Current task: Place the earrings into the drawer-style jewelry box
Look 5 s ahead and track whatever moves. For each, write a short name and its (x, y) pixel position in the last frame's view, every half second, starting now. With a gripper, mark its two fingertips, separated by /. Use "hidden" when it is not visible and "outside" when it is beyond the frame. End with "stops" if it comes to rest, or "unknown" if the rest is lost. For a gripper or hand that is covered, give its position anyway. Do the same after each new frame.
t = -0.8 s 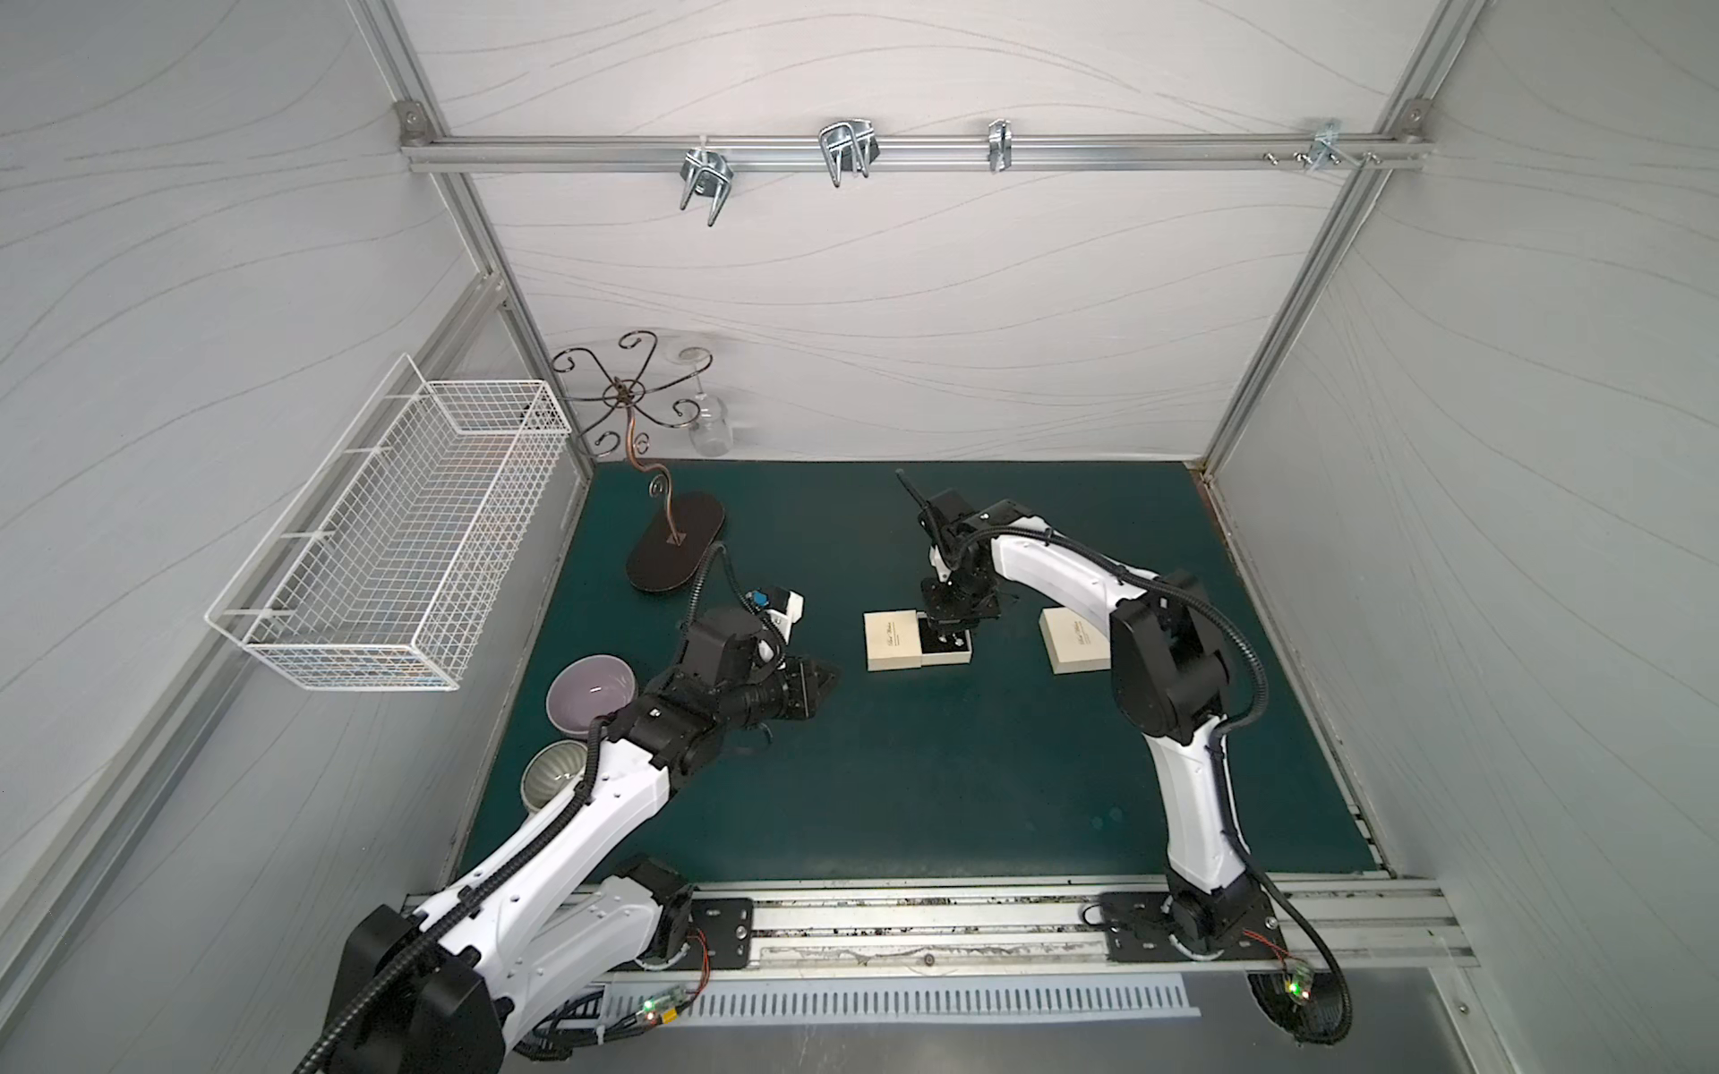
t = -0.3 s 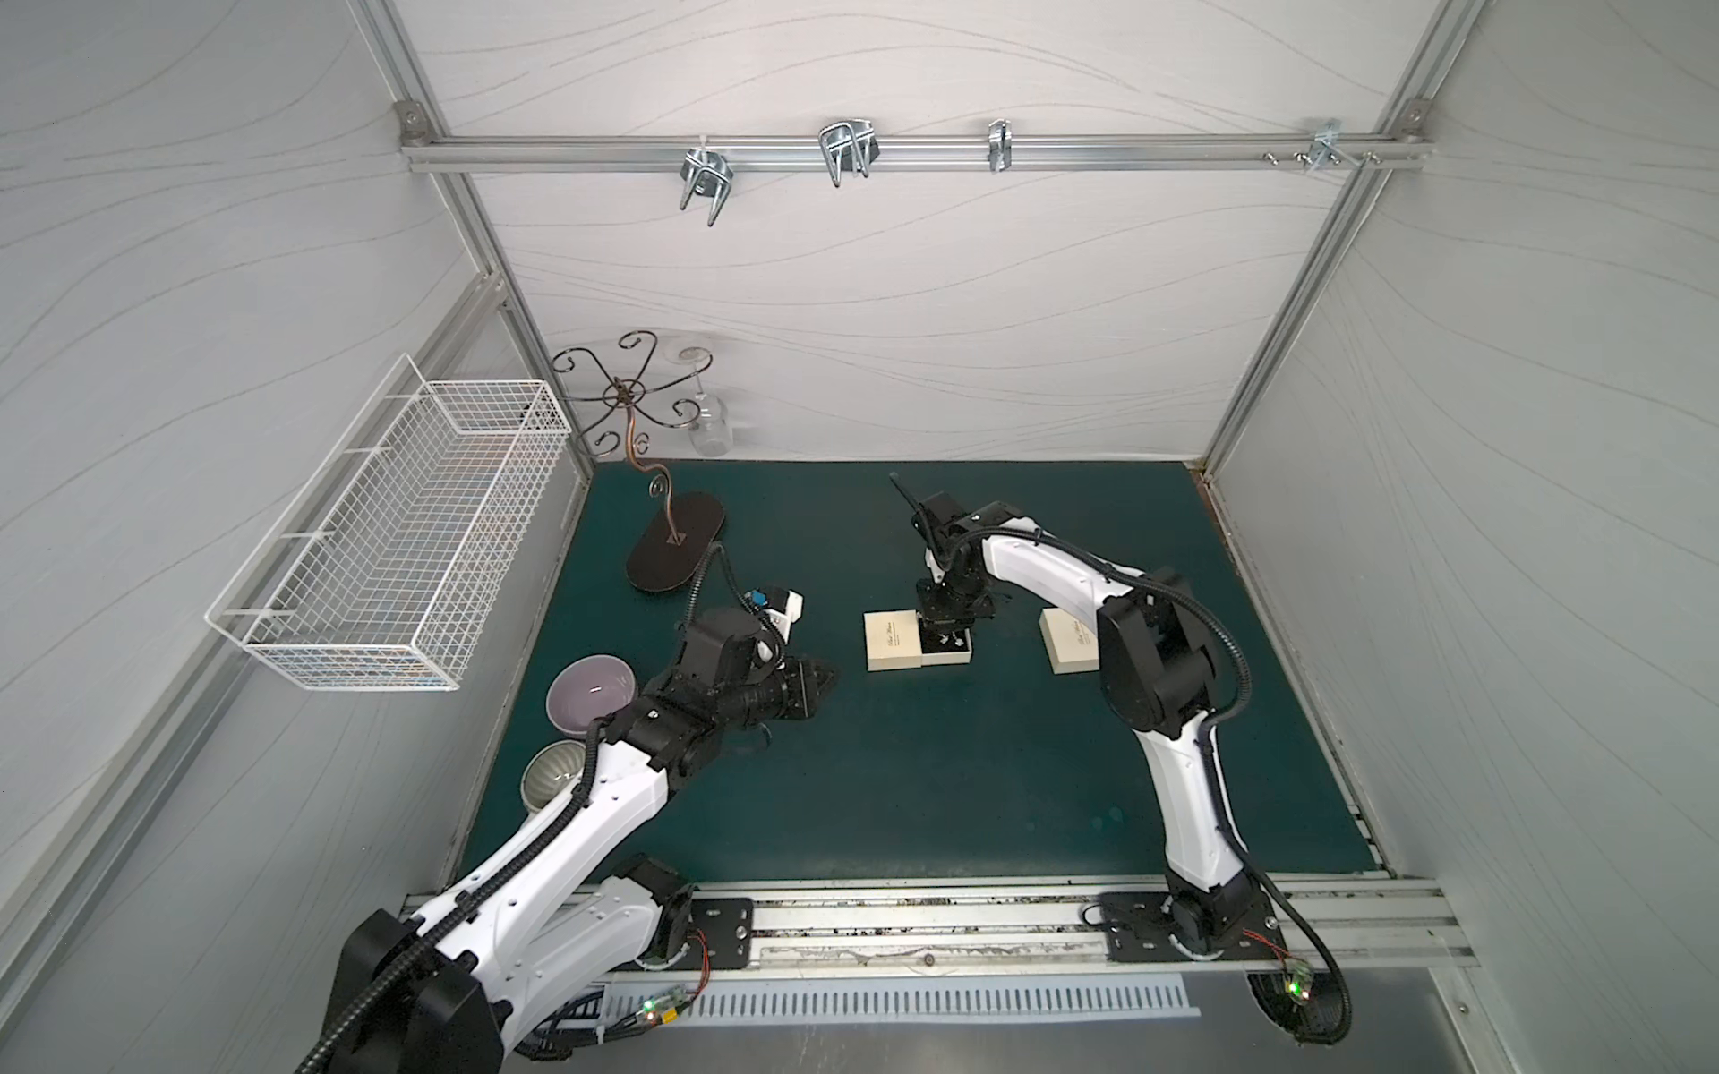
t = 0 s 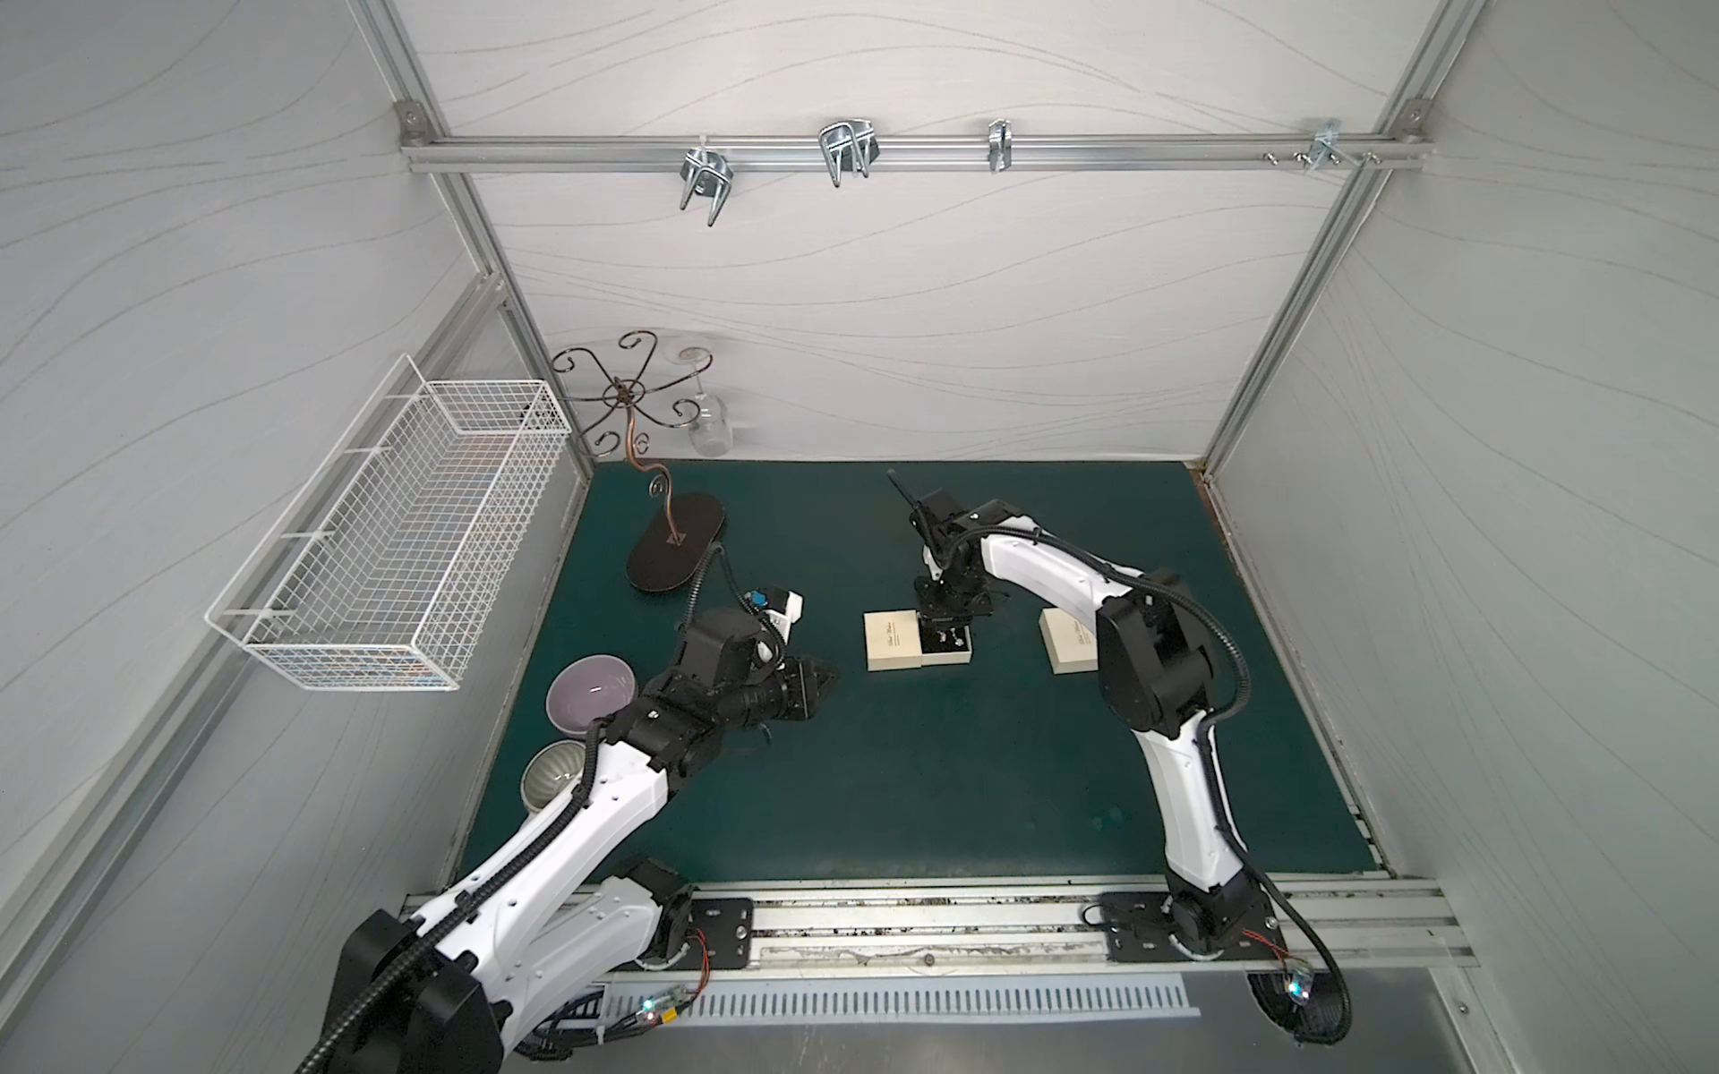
left gripper: (830, 687)/(830, 674) (830, 687)/(830, 674) (830, 687)/(830, 674) (830, 687)/(830, 674) (830, 687)/(830, 674) (830, 687)/(830, 674) (832, 685)/(832, 674) (843, 665)/(843, 657) (871, 641)/(871, 633) (886, 636)/(886, 628) (894, 634)/(894, 626)
right gripper: (935, 634)/(943, 634) (935, 634)/(943, 634) (931, 632)/(939, 632) (928, 631)/(936, 631) (927, 631)/(935, 631) (927, 631)/(935, 631) (927, 631)/(937, 631) (940, 618)/(948, 620) (973, 607)/(978, 615) (954, 607)/(959, 615) (948, 609)/(954, 618)

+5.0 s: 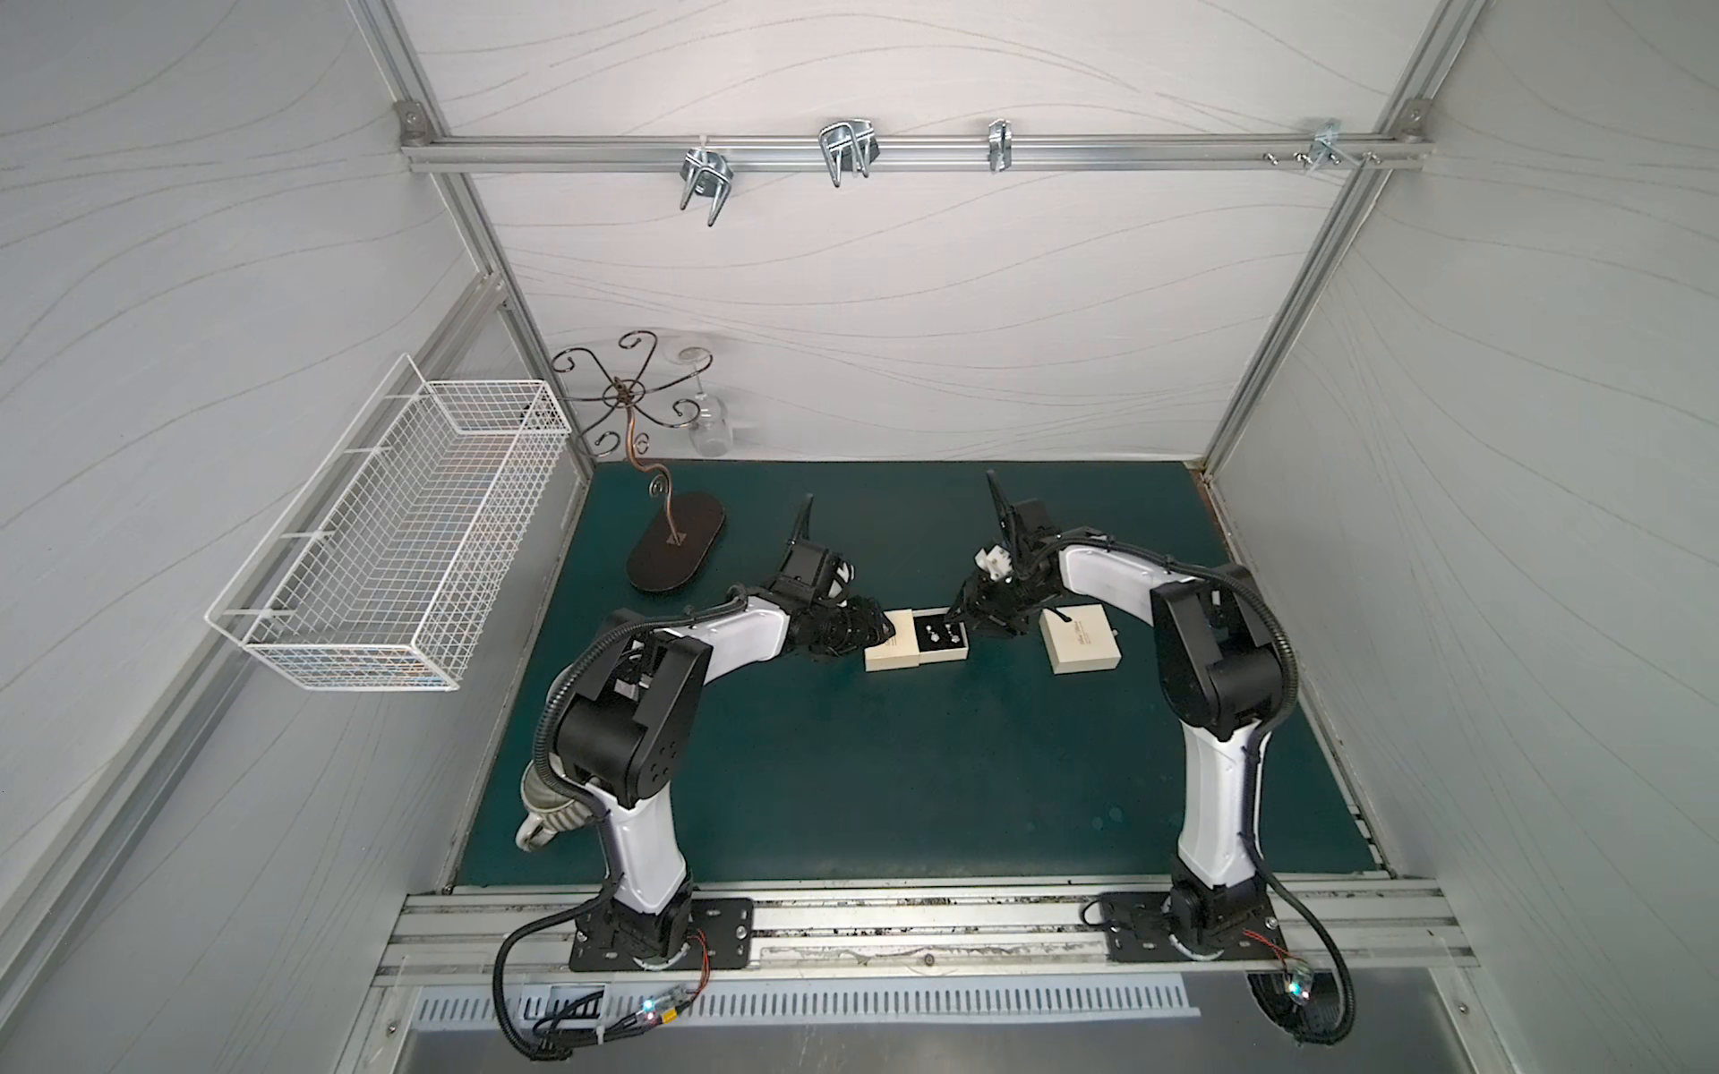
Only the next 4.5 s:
left gripper: (894, 634)/(894, 626) (899, 630)/(899, 622) (904, 626)/(904, 618) (912, 623)/(912, 615) (915, 623)/(915, 615) (859, 610)/(857, 599) (776, 611)/(774, 596) (733, 629)/(732, 608) (740, 639)/(737, 615) (738, 644)/(735, 619)
right gripper: (948, 609)/(954, 618) (937, 609)/(943, 618) (926, 609)/(931, 618) (916, 609)/(921, 618) (916, 609)/(921, 618) (983, 589)/(987, 603) (1071, 580)/(1070, 602) (1106, 607)/(1101, 631) (1094, 616)/(1090, 643) (1088, 615)/(1085, 643)

